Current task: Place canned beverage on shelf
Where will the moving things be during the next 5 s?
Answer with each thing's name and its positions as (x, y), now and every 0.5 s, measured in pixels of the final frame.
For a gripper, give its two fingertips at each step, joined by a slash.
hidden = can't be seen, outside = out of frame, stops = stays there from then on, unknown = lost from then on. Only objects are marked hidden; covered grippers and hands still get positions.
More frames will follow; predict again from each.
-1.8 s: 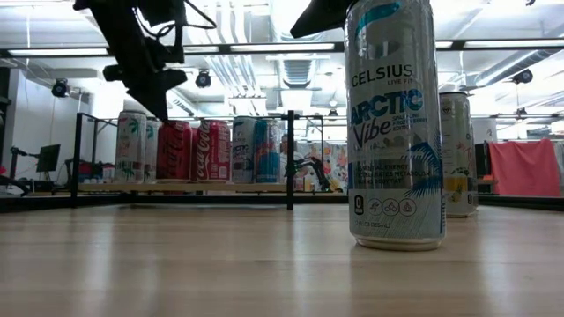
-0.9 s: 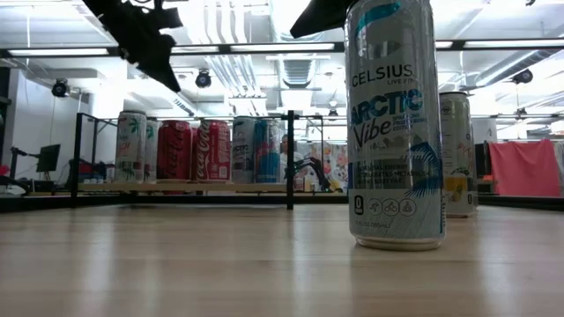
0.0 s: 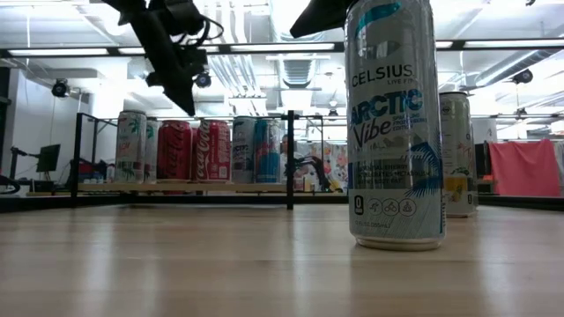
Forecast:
robot's left gripper: (191, 113)/(191, 113) (180, 122)/(180, 122) (184, 122)/(184, 122) (180, 124)/(180, 124) (179, 112)/(179, 112) (184, 51)/(184, 51) (175, 42)/(175, 42) (162, 30)/(162, 30) (159, 26)/(159, 26) stops
robot's right gripper: (291, 35)/(291, 35) (291, 36)/(291, 36) (291, 36)/(291, 36) (291, 36)/(291, 36) (282, 24)/(282, 24) (233, 39)/(233, 39) (214, 81)/(214, 81) (225, 110)/(225, 110) (219, 110)/(219, 110) (217, 116)/(217, 116) (209, 112)/(209, 112)

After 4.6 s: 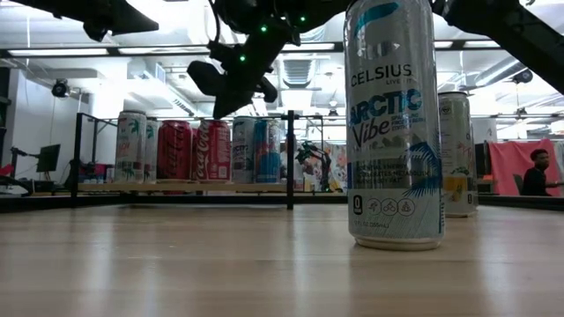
robot's left gripper: (159, 25)/(159, 25) (159, 24)/(159, 24) (159, 24)/(159, 24) (160, 23)/(160, 23) (160, 23)/(160, 23) (163, 26)/(163, 26) (177, 21)/(177, 21) outside outside outside outside
robot's right gripper: (216, 116)/(216, 116) (215, 112)/(215, 112) (225, 118)/(225, 118) (216, 119)/(216, 119) (213, 114)/(213, 114) (217, 87)/(217, 87) (231, 1)/(231, 1) (300, 3)/(300, 3) (379, 43)/(379, 43) (377, 43)/(377, 43) (414, 51)/(428, 58)

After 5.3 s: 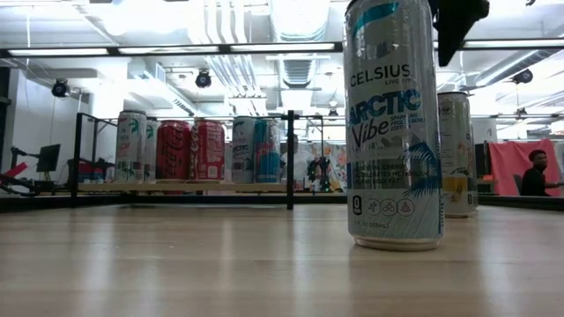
white and yellow Celsius can: (454, 155) (454, 155) (453, 155) (417, 139) (341, 99) (307, 91) (273, 83) (251, 77) (247, 75) (243, 72) (236, 67)
robot's left gripper: outside outside outside outside (223, 0)/outside (237, 38)/(240, 31) (242, 74)/(252, 77) (240, 77)/(253, 83) (238, 72)/(255, 77) (238, 72)/(260, 77) (241, 75)/(255, 78)
robot's right gripper: (416, 61)/(440, 67) (426, 97)/(448, 100) (433, 129)/(454, 130) (428, 126)/(444, 127) (341, 63)/(357, 75) (283, 49)/(298, 64) (264, 54)/(279, 67) (256, 48)/(272, 62) (251, 46)/(269, 62) (247, 41)/(264, 58) (244, 38)/(263, 58)

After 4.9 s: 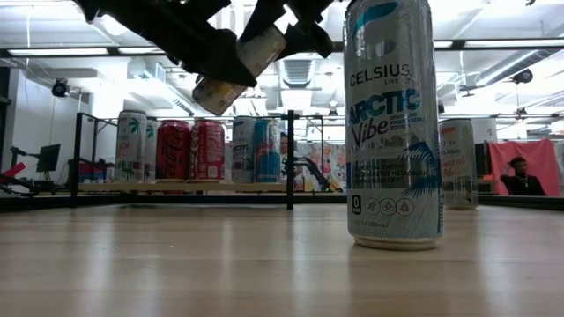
white and yellow Celsius can: (240, 70) (225, 60) (192, 13) (182, 1) (187, 5) (205, 15) (229, 30) (252, 45) (258, 49) (259, 49) (229, 54)
robot's left gripper: (241, 75)/(255, 79) (229, 70)/(240, 70) outside outside outside outside outside outside outside outside (227, 3)/outside
robot's right gripper: (246, 40)/(263, 58) outside/(269, 22) outside outside outside outside (230, 21)/(245, 21) (231, 24)/(246, 23) (231, 24)/(246, 23) (231, 25)/(246, 23) (230, 17)/(251, 16)

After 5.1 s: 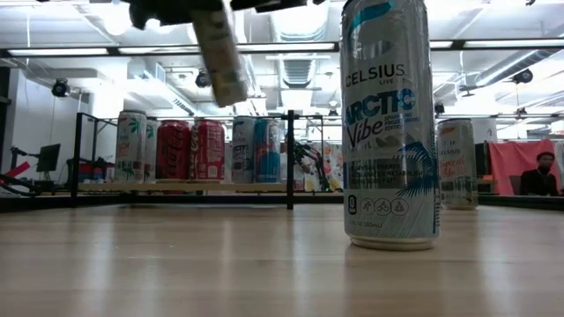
white and yellow Celsius can: (219, 55) (137, 71) (126, 91) (123, 116) (125, 131) (127, 137) (129, 141) stops
robot's left gripper: (209, 11)/(220, 1) (139, 36)/(151, 30) (129, 56)/(143, 53) (123, 85)/(140, 85) (121, 96)/(141, 95) (122, 101)/(142, 100) (124, 107)/(147, 106) (124, 105)/(148, 105) (125, 105)/(148, 106) (123, 104)/(150, 105) (120, 100)/(149, 101)
robot's right gripper: (235, 8)/(256, 10) outside/(269, 6) stops

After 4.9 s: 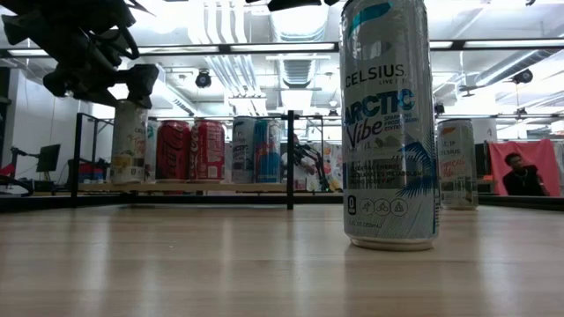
robot's left gripper: (121, 102)/(149, 103) (118, 97)/(147, 99) (117, 95)/(146, 97) (122, 73)/(151, 77) (135, 48)/(153, 42) (109, 55)/(118, 54) (124, 82)/(124, 82) (136, 90)/(136, 90) (141, 91)/(141, 91) (144, 103)/(144, 103) (144, 97)/(144, 97)
robot's right gripper: (248, 1)/(268, 9) (248, 1)/(268, 9) (248, 1)/(268, 9) (248, 1)/(268, 9) (251, 5)/(271, 12) outside/(276, 1) stops

